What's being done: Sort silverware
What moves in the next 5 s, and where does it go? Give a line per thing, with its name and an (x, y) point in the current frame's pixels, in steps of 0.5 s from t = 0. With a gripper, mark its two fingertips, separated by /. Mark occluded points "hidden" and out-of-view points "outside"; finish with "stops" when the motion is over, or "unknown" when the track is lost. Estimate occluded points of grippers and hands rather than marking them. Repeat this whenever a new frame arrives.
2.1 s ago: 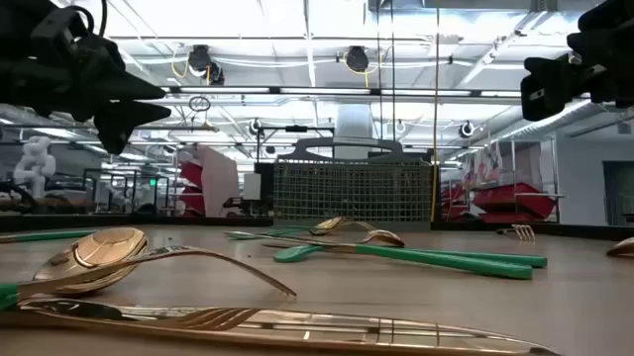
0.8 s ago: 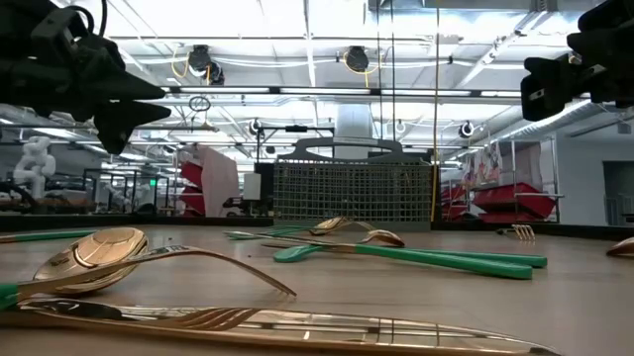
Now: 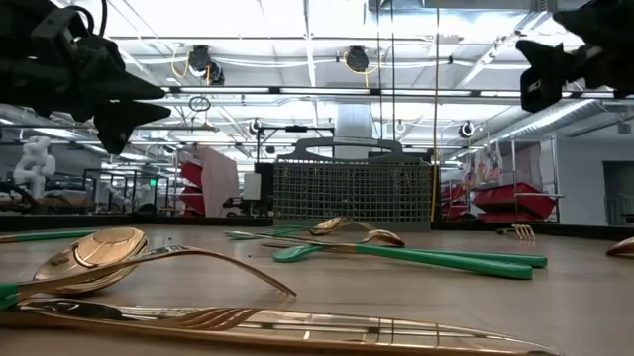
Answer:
gold fork with green handle: (324, 227) (324, 227) (324, 227) (324, 227) (324, 227) (324, 227) (324, 227) (324, 227) (322, 227) (316, 226) (317, 176)
robot's left gripper: (170, 115)/(164, 98) (173, 104)/(167, 86) (179, 97)/(180, 82) (191, 8)/outside (118, 104)/(133, 103) (151, 134)/(171, 130) (287, 106)/(291, 102) (336, 157)/(332, 155) (345, 202)/(338, 203) (347, 224)/(341, 227) (347, 232)/(347, 232)
robot's right gripper: (553, 8)/(520, 36) (522, 2)/(503, 33) (498, 43)/(489, 70) (513, 4)/(499, 34) (513, 4)/(499, 33) (486, 56)/(482, 83) (473, 43)/(469, 61) (497, 47)/(494, 67) stops

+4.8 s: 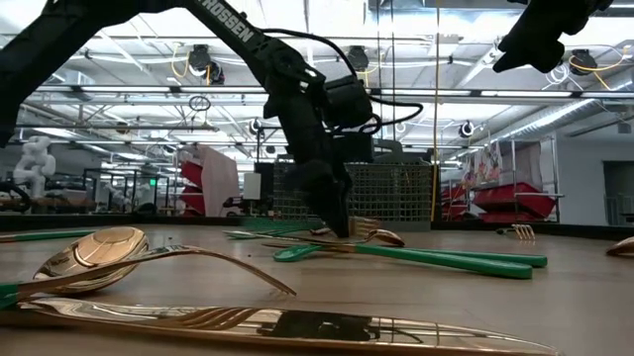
gold fork with green handle: (313, 225) (323, 102) (304, 52) (289, 109) (291, 138) (288, 156) (285, 168) (284, 172) (285, 174) (289, 174) (290, 174)
robot's left gripper: (345, 237)/(343, 237) (379, 156)/(379, 156) (310, 47)/(310, 47) (298, 98)/(299, 98) (308, 123)/(310, 123) (309, 139)/(315, 142) (301, 144)/(307, 146) (300, 144)/(305, 144) (285, 88)/(291, 86) (259, 98)/(264, 92) (286, 165)/(294, 160)
robot's right gripper: (497, 49)/(493, 67) (494, 51)/(492, 69) (483, 54)/(484, 69) (480, 52)/(482, 67) (480, 51)/(482, 67) (480, 48)/(482, 70) (480, 48)/(483, 70) (480, 48)/(482, 70) (479, 48)/(482, 70) (479, 49)/(482, 71) (474, 57)/(479, 77)

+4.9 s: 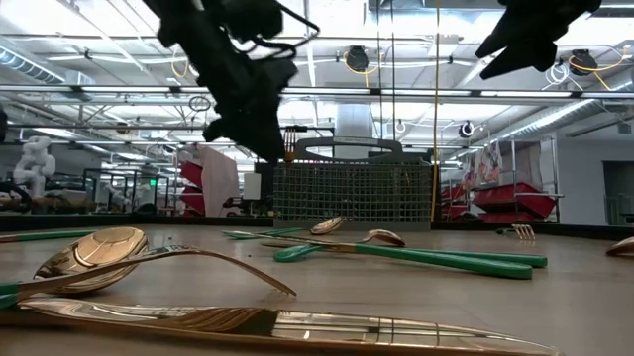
gold spoon with green handle: (290, 230) (290, 230) (290, 230) (308, 208) (322, 180) (320, 126) (326, 104) (330, 115) (329, 124) (331, 136) (336, 157)
robot's left gripper: (276, 162)/(284, 156) (300, 192)/(308, 190) (293, 226)/(300, 226) (300, 239)/(301, 239) (344, 163)/(344, 163) (327, 73)/(327, 73) (331, 99)/(331, 99) (333, 119)/(333, 119) (329, 133)/(329, 133) (329, 143)/(329, 143) (338, 148)/(343, 148)

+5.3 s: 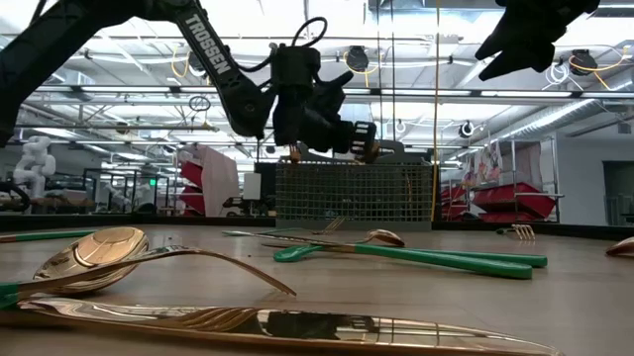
gold knife with green handle: (376, 252) (376, 252) (376, 252) (376, 252) (376, 252) (376, 252) (376, 252) (376, 252) (376, 252) (376, 251) (372, 220)
robot's left gripper: (340, 146)/(347, 147) (336, 96)/(343, 95) (222, 68)/(227, 62) (221, 77)/(213, 71) (276, 159)/(262, 157) (289, 167)/(272, 152) (290, 184)/(269, 177) (290, 212)/(268, 210) (303, 228)/(280, 227) (295, 265)/(285, 268) (276, 239)/(269, 240)
robot's right gripper: (474, 57)/(478, 77) (474, 57)/(477, 76) (456, 74)/(459, 94) (439, 124)/(437, 145) (459, 121)/(454, 147) (463, 124)/(456, 147) stops

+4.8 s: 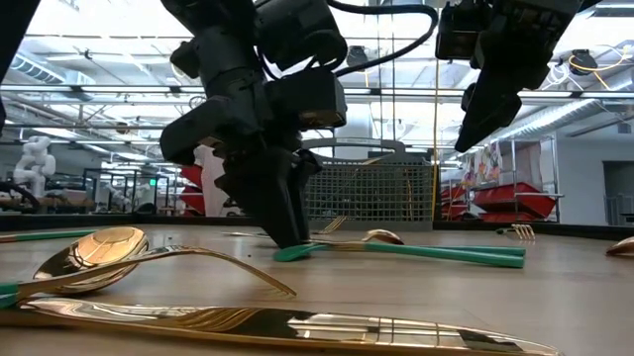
gold knife with green handle: (374, 248) (369, 177) (364, 106) (366, 59) (378, 49) (382, 46) (372, 51) (364, 59) (361, 77) (370, 94) (381, 111)
gold knife with green handle: (402, 248) (415, 249) (428, 251) stops
gold spoon with green handle: (340, 245) (334, 244) (328, 243) stops
robot's left gripper: (288, 257)/(280, 258) (290, 176)/(286, 175) (302, 120)/(305, 119) (359, 59)/(363, 51) (365, 2)/outside (377, 52)/(377, 44) (371, 84)/(373, 76) (367, 61)/(371, 55) (358, 91)/(364, 87) (385, 105)/(392, 104) (386, 121)/(393, 121)
robot's right gripper: (463, 123)/(457, 147) (452, 115)/(451, 139) (444, 31)/(448, 59) (461, 4)/(463, 33) (461, 4)/(463, 33) (461, 5)/(463, 33) (463, 8)/(464, 35) (463, 8)/(464, 35) (467, 18)/(469, 44) (470, 23)/(471, 48) (471, 26)/(473, 50)

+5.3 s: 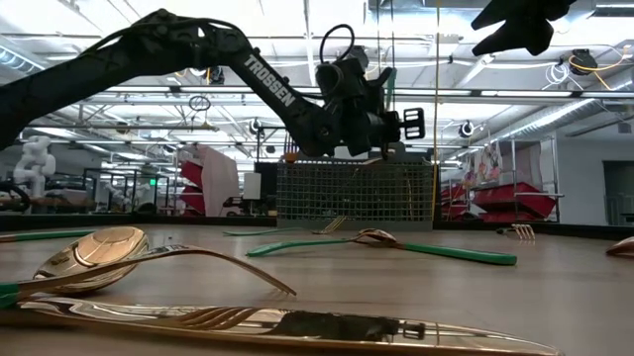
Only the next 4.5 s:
gold knife with green handle: (388, 121) (389, 131) (391, 144) (393, 160) (398, 180) stops
gold fork with green handle: (517, 232) (517, 232) (517, 232) (517, 232) (564, 233) stops
robot's left gripper: (385, 123)/(392, 122) (390, 124)/(397, 123) (387, 124)/(399, 123) (387, 125)/(399, 123) (401, 37)/(415, 37) outside outside outside outside outside
robot's right gripper: (472, 26)/(473, 50) (472, 26)/(472, 50) (471, 25)/(472, 50) (471, 26)/(472, 50) (512, 105)/(525, 112) (529, 148)/(561, 142) (515, 211)/(545, 201) (508, 234)/(541, 232) (505, 242)/(531, 244) (510, 240)/(510, 240)

